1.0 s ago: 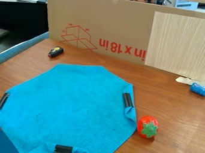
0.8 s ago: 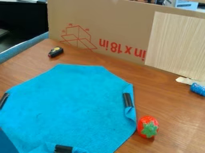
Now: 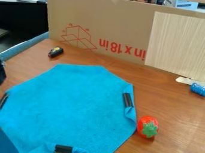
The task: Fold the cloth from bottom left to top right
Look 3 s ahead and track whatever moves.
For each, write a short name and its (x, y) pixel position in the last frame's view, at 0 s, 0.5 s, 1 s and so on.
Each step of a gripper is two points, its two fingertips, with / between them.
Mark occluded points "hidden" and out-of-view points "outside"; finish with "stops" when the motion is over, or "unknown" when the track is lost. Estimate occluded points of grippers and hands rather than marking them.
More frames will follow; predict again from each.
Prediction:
blue cloth: (68, 112) (68, 112) (68, 112) (66, 111) (70, 111) (77, 112) (84, 112)
black robot gripper: (1, 84)/(0, 89) (8, 98)/(0, 103) (5, 104)/(0, 107) (4, 103)/(3, 105) (20, 99)/(17, 101) (52, 94)/(49, 95) (84, 94)/(81, 94)

